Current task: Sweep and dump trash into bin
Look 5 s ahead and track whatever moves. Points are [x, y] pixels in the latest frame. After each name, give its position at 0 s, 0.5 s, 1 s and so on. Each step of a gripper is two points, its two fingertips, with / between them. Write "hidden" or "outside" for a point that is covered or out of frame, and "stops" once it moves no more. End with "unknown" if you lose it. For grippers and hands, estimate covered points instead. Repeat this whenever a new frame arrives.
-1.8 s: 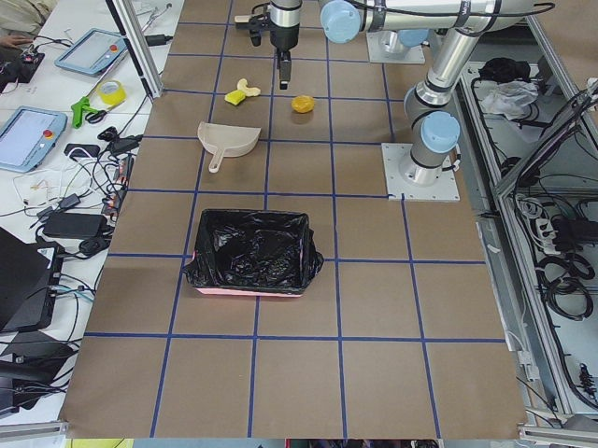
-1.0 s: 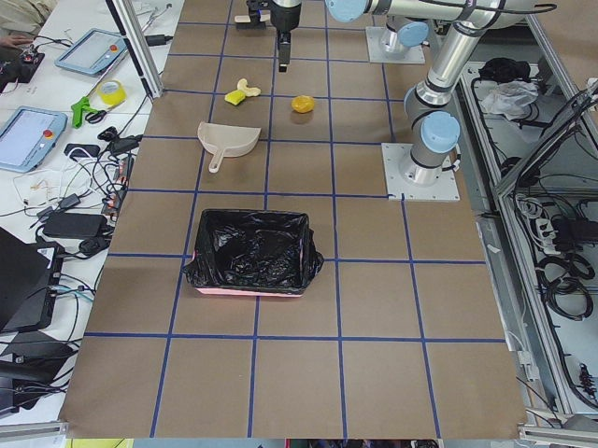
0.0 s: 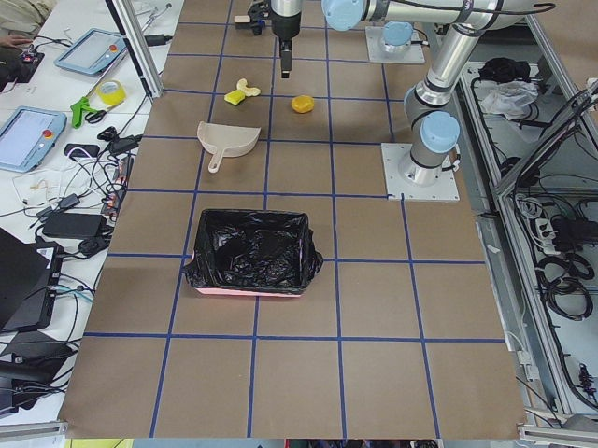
hand brush with black bristles: [262, 21] [262, 21] [262, 21] [262, 21] [262, 21] [262, 21] [259, 16] [262, 24] [264, 34] [267, 57] [264, 72]
robot's left gripper: [286, 77]/[284, 57] [277, 85]/[274, 64] [272, 93]/[260, 74] [264, 104]/[245, 90] [254, 120]/[231, 109] [242, 136]/[219, 127] [233, 148]/[211, 139] [230, 157]/[207, 149] [224, 163]/[200, 154] [218, 164]/[205, 159] [217, 161]/[208, 158]
robot's right gripper: outside [276, 12]/[272, 2] [283, 20]/[278, 10] [283, 19]/[279, 10] [284, 20]/[281, 12] [284, 19]/[283, 16] [283, 17]/[282, 13] [285, 21]/[285, 17] [291, 44]/[292, 39] [294, 70]/[296, 66] [289, 78]/[291, 73]

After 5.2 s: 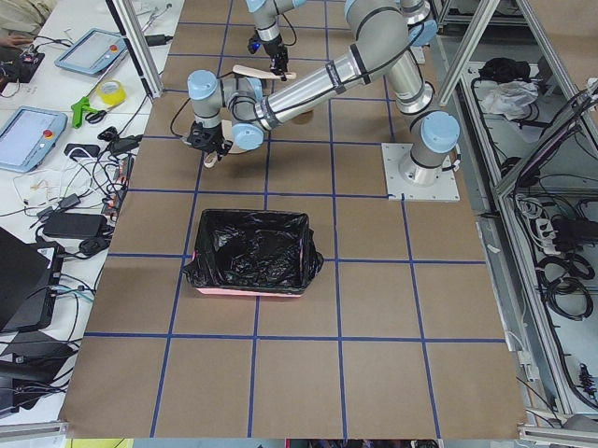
beige dustpan: [229, 138] [228, 138] [228, 138] [228, 138] [228, 138] [232, 137] [245, 135] [258, 133] [271, 133] [282, 135] [289, 135]
hand brush with black bristles: [261, 76] [255, 85] hidden hidden hidden hidden hidden [313, 63] hidden hidden [306, 112]
curved pale croissant: hidden hidden hidden hidden hidden hidden hidden [272, 129] [278, 130] [289, 132] [296, 132]
robot's left gripper: [219, 159]/[211, 157] [219, 159]/[210, 157] [219, 160]/[210, 158] [219, 159]/[210, 158] [219, 159]/[210, 157] [219, 158]/[211, 157] [224, 154]/[215, 152] [243, 150]/[234, 148] [262, 154]/[253, 151] [273, 156]/[264, 154] [284, 155]/[275, 153]
robot's right gripper: [285, 81]/[287, 77] [279, 90]/[281, 86] [276, 100]/[277, 96] [274, 115]/[275, 111] [272, 124]/[273, 121] [275, 102]/[276, 98] [291, 73]/[292, 68] [324, 60]/[324, 55] [344, 69]/[344, 65] [349, 95]/[351, 90] [341, 113]/[343, 108]

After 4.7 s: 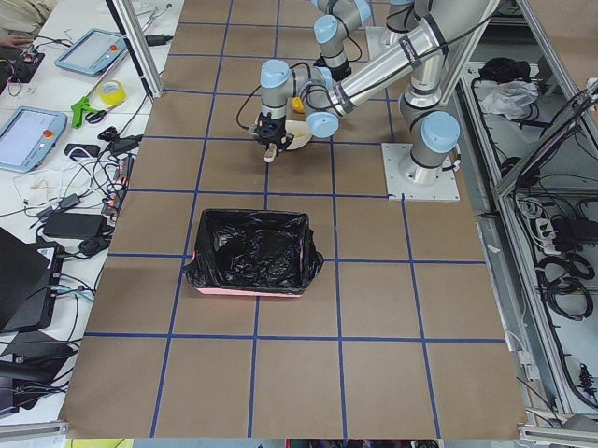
beige dustpan: [286, 135] [291, 135] [291, 136] [290, 136] [290, 136] [285, 130] [281, 136] [277, 145] [274, 158] [272, 177] [267, 208]
hand brush with black bristles: hidden [306, 112] [300, 104] [293, 95] [286, 86] [273, 63] [265, 47] [259, 34] [254, 24] [252, 18] [253, 17]
yellow sponge piece: hidden hidden hidden hidden hidden hidden hidden hidden [262, 160] [259, 179] [252, 210]
curved pale croissant: [293, 133] [298, 132] [297, 132] [297, 132] [296, 132] [294, 130] [290, 137] [286, 147] [283, 160] [283, 182] [277, 215]
orange-yellow potato-like lump: [303, 104] hidden hidden hidden [271, 122] [264, 116] hidden hidden hidden hidden hidden
robot's left gripper: [277, 155]/[269, 153] [285, 155]/[277, 153] [285, 155]/[277, 154] [285, 155]/[277, 154] [283, 156]/[275, 154] [277, 154]/[268, 151] [264, 150]/[255, 148] [257, 163]/[247, 160] [256, 191]/[246, 187] [253, 222]/[243, 218] [253, 257]/[243, 251]
robot's right gripper: [348, 103]/[350, 98] [336, 119]/[338, 114] [324, 130]/[326, 125] [324, 118]/[326, 113] [319, 94]/[319, 89] [301, 66]/[301, 61] [289, 46]/[290, 41] [285, 37]/[286, 32] [281, 26]/[281, 22] [277, 18]/[277, 14] [276, 14]/[276, 10]

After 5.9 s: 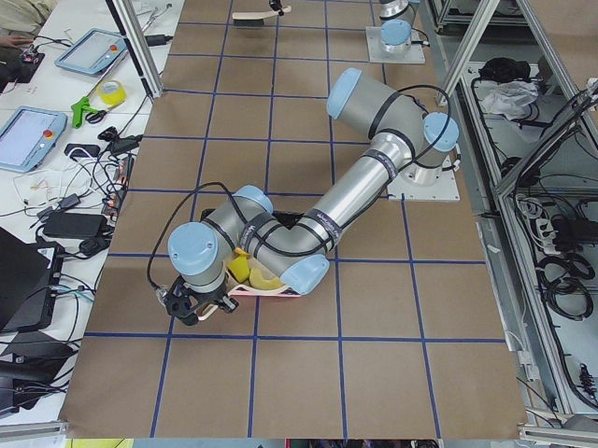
beige dustpan: [256, 269] [241, 263] [235, 261] [235, 261] [235, 261] [234, 262] [235, 256] [236, 251] [234, 256] [232, 261] [230, 260]
yellow sponge piece: [239, 269] [222, 263] [216, 260] [217, 257] [218, 257] [218, 258] [226, 245] [233, 234] [231, 241] [229, 248] [228, 249]
curved pale croissant: [264, 280] [248, 276] [241, 273] [240, 271] [240, 272] [239, 273] [248, 251] [256, 232] [254, 238] [251, 243] [250, 245]
orange-yellow potato-like lump: [243, 248] [230, 240] [227, 236] [229, 234] [231, 234] [232, 236] [255, 235] [275, 234] stops
robot's left gripper: [223, 305]/[214, 297] [196, 298]/[188, 289] [184, 281]/[177, 272] [183, 280]/[177, 271] [185, 282]/[179, 272] [179, 278]/[174, 268] [180, 264]/[175, 255] [188, 259]/[183, 250] [185, 261]/[181, 253] [184, 262]/[180, 253] [190, 251]/[185, 244]
robot's right gripper: [282, 17]/[282, 14] [285, 17]/[285, 14] [288, 18]/[288, 15] [288, 18]/[288, 15] [288, 17]/[288, 14] [288, 18]/[288, 15] [289, 20]/[289, 15] [288, 20]/[288, 14] [281, 15]/[282, 4] outside outside

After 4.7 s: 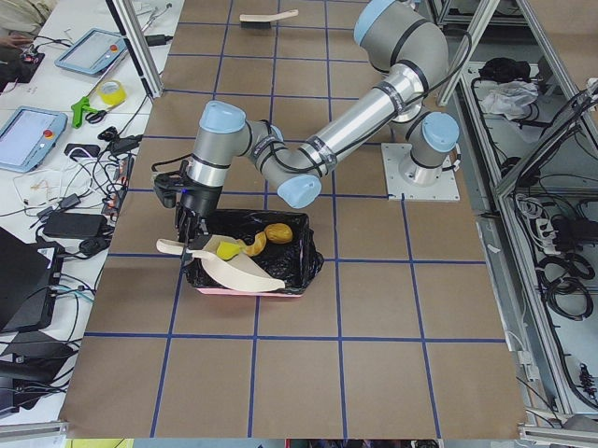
beige dustpan: [232, 263] [229, 258] [227, 253] [224, 249] [220, 244] [215, 239] [213, 235] [213, 231] [211, 226] [215, 219] [228, 198]
robot's left gripper: [186, 258]/[181, 250] [190, 246]/[185, 239] [184, 234]/[179, 227] [178, 225]/[174, 219] [176, 219]/[172, 213] [172, 211]/[167, 205] [172, 205]/[168, 199] [172, 198]/[168, 193] [176, 192]/[171, 187] [172, 187]/[169, 181] [173, 173]/[172, 167]

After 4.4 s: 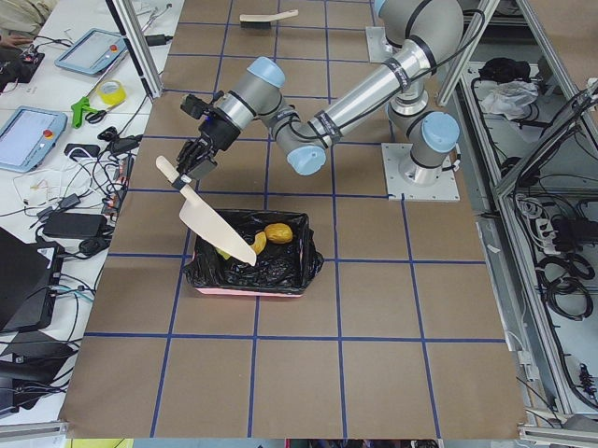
beige dustpan: [212, 223] [226, 201] [240, 179] [249, 156] [253, 131] [258, 106] [253, 106] [244, 115] [238, 126] [234, 132] [231, 134]
robot's left gripper: [173, 189]/[170, 183] [172, 176]/[170, 170] [188, 159]/[187, 153] [207, 142]/[205, 135] [225, 126]/[220, 118] [230, 119]/[222, 112] [230, 127]/[221, 122] [232, 141]/[223, 138] [231, 150]/[223, 148] [225, 155]/[216, 153] [222, 157]/[214, 154]

